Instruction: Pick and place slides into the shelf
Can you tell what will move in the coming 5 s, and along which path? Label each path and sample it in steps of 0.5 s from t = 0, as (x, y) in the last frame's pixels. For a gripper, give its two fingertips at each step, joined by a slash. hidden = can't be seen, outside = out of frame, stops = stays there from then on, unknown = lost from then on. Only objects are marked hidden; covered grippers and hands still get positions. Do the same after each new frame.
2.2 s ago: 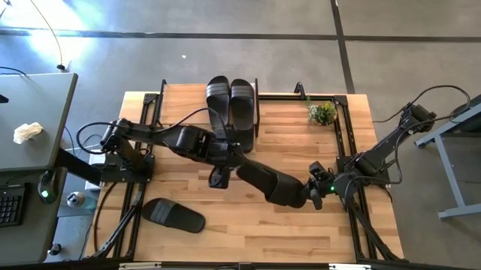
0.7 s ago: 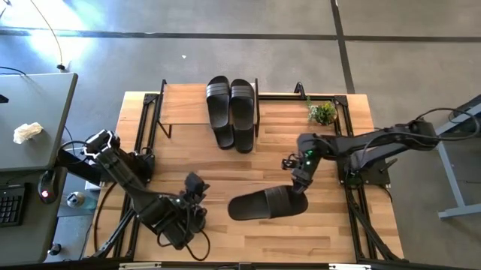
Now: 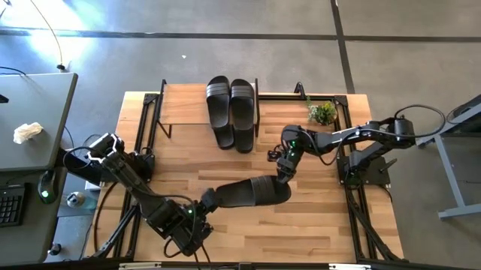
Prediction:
black slide sandal: (252, 192) (249, 191) (247, 189) (240, 187) (220, 183) (200, 175) (188, 172) (178, 156) (178, 145) (181, 136) (182, 134)
robot's left gripper: (221, 201)/(214, 207) (224, 196)/(219, 202) (219, 194)/(217, 196) (217, 196)/(216, 198) (197, 190)/(197, 192) (183, 191)/(184, 194) (178, 193)/(179, 195) (173, 175)/(174, 177) (177, 163)/(178, 165) (181, 153)/(182, 155) (178, 151)/(180, 154)
robot's right gripper: (276, 191)/(276, 191) (272, 190)/(272, 190) (271, 190)/(271, 190) (267, 181)/(267, 182) (274, 167)/(275, 166) (286, 169)/(286, 166) (288, 176)/(288, 172) stops

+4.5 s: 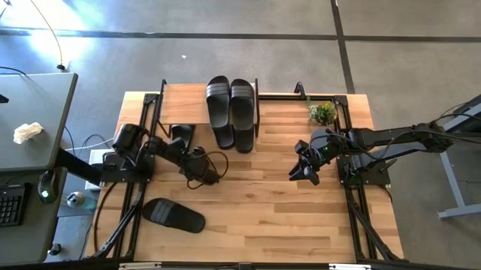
robot's left gripper: (181, 153)/(182, 155) (178, 151)/(180, 154) (180, 150)/(183, 155) (177, 151)/(182, 162) (181, 166)/(189, 177) (178, 206)/(186, 215) (163, 214)/(172, 220) (163, 212)/(171, 218) (160, 207)/(168, 214) (160, 207)/(164, 211) (168, 206)/(168, 207)
robot's right gripper: (289, 179)/(289, 175) (289, 179)/(289, 175) (289, 179)/(289, 175) (290, 180)/(289, 176) (291, 186)/(291, 182) (286, 193)/(285, 188) (280, 197)/(279, 191) stops

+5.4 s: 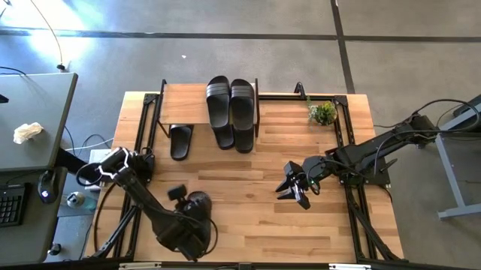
black slide sandal: (194, 221) (208, 185) (205, 174) (201, 163) (200, 158) (199, 154) stops
robot's left gripper: (193, 205)/(193, 205) (209, 174)/(209, 174) (205, 162)/(205, 162) (201, 153)/(201, 153) (201, 146)/(201, 146) (200, 140)/(200, 141) (199, 140)/(200, 145) (194, 149)/(196, 158) (203, 160)/(204, 167) (195, 206)/(194, 209) (198, 217)/(198, 217)

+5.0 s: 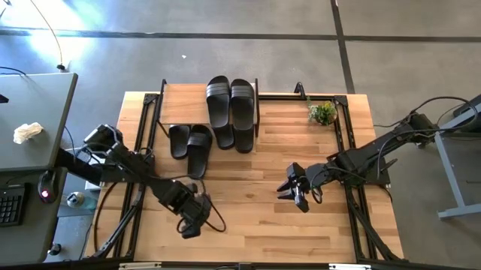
black slide sandal: (198, 151) (198, 151) (198, 151) (198, 147) (198, 139) (198, 131) (198, 127) (198, 123) stops
robot's left gripper: (198, 217)/(198, 217) (197, 209)/(197, 209) (200, 195)/(200, 195) (202, 181)/(202, 181) (203, 170)/(203, 170) (203, 163)/(203, 163) (208, 159)/(208, 159) (208, 149)/(208, 149) (209, 154)/(209, 154) (195, 167)/(195, 167) (183, 169)/(183, 169)
robot's right gripper: (278, 198)/(277, 192) (277, 193)/(277, 192) (276, 189)/(276, 189) stops

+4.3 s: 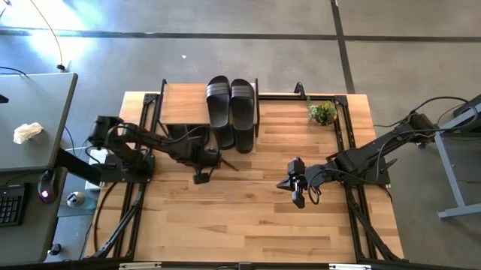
robot's left gripper: (205, 161)/(205, 161) (186, 168)/(186, 168) (182, 166)/(182, 166) (183, 161)/(183, 161) (182, 156)/(182, 156) (183, 151)/(183, 151) (183, 150)/(183, 150) (182, 149)/(182, 149) (197, 162)/(197, 162) (198, 176)/(198, 176) (190, 192)/(190, 192)
robot's right gripper: (277, 187)/(277, 187) (277, 188)/(277, 188) (277, 188)/(277, 188) (277, 186)/(277, 186) (277, 187)/(277, 187) (277, 187)/(277, 187) (277, 186)/(277, 186) (276, 185)/(276, 185) (264, 175)/(264, 175) (244, 167)/(244, 167) (244, 159)/(244, 159)

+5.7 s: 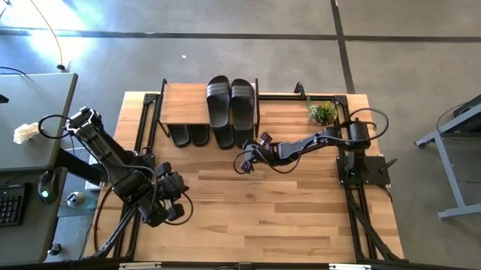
robot's left gripper: (189, 190)/(189, 190) (190, 189)/(190, 189) (191, 189)/(191, 189) (200, 167)/(200, 167) (204, 180)/(204, 180) (191, 146)/(191, 146) (160, 121)/(160, 121) (154, 122)/(154, 122) (154, 124)/(154, 124) (165, 130)/(165, 130) (177, 140)/(177, 140)
robot's right gripper: (246, 149)/(246, 149) (245, 150)/(245, 150) (247, 159)/(247, 159) (277, 148)/(277, 148) (295, 197)/(295, 197) (270, 150)/(270, 150) (324, 107)/(324, 107) (333, 112)/(333, 112) (332, 117)/(332, 117) (338, 117)/(338, 117) (327, 123)/(327, 123)

